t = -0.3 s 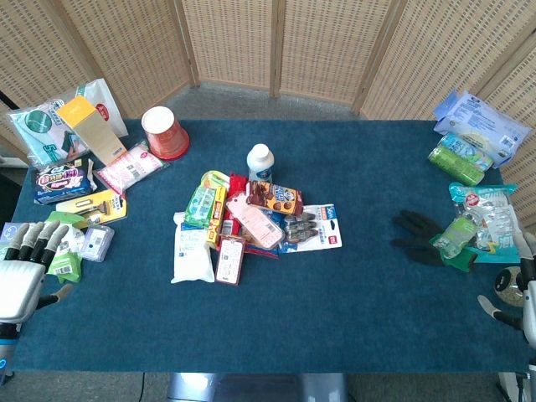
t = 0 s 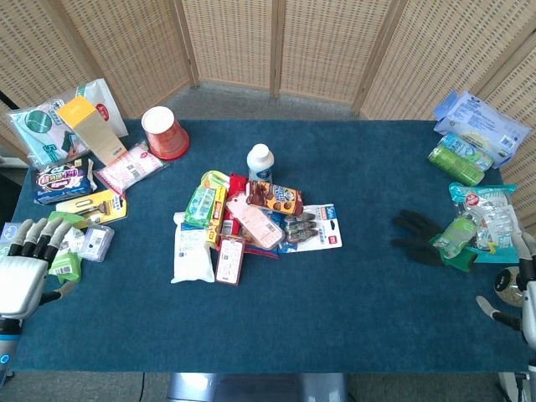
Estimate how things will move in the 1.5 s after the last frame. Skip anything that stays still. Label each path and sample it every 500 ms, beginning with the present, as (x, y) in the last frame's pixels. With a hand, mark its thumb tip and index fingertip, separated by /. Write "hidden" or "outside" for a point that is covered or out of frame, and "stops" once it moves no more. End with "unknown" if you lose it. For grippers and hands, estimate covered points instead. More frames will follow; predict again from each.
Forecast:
left robot hand: (74, 283)/(70, 223) (137, 251)/(143, 197) (179, 234)/(190, 183) (193, 229)/(205, 190)

